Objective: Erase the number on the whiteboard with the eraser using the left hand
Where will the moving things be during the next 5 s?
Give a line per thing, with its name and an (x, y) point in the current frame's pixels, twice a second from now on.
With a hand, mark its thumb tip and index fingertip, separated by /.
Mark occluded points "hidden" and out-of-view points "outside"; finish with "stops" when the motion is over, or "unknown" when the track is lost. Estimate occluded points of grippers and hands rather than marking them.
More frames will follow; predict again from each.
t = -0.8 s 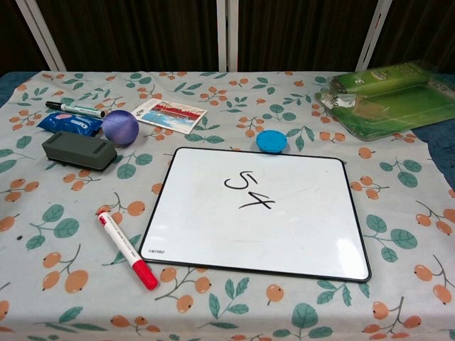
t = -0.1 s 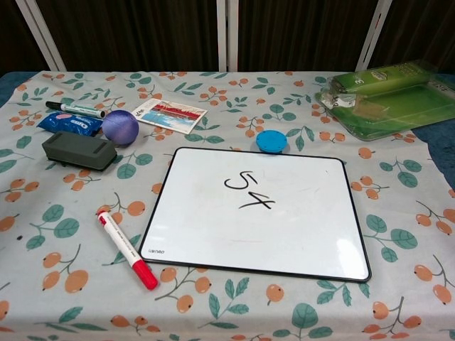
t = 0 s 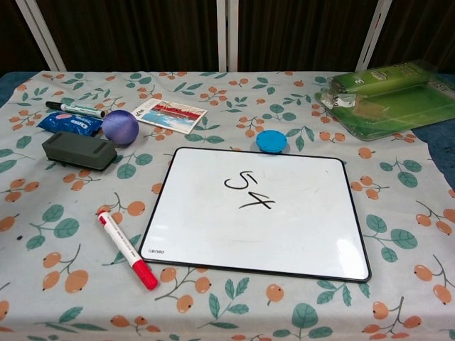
dark gray eraser: (80, 151) (80, 151) (80, 151) (80, 151) (79, 151) (78, 147) (73, 131) (113, 162) (191, 185) (226, 196) (239, 190)
left robot hand: outside (24, 153)/(68, 100) (51, 167)/(87, 125) (62, 168)/(95, 132) (71, 165)/(99, 137) (75, 156)/(95, 134) (70, 141)/(88, 117) (105, 173)/(131, 147) (184, 197)/(212, 170) (221, 207)/(247, 183) (235, 201)/(259, 177)

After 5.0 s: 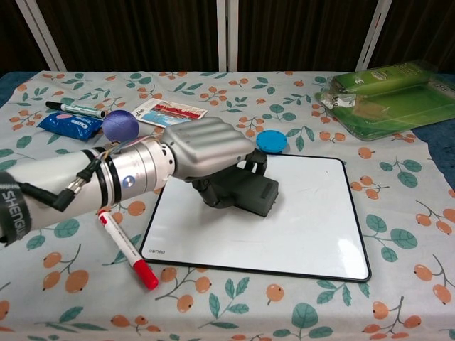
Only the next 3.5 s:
dark gray eraser: (239, 190) (232, 166) (236, 159) (252, 184) (241, 212) (155, 179) (74, 162) (30, 172)
left robot hand: (235, 201)/(259, 177) (229, 176)/(249, 153) (233, 170)/(252, 148) (247, 196)/(269, 171) (234, 223)/(262, 198) (150, 193)/(177, 165) (70, 177)/(95, 148) (25, 187)/(49, 158)

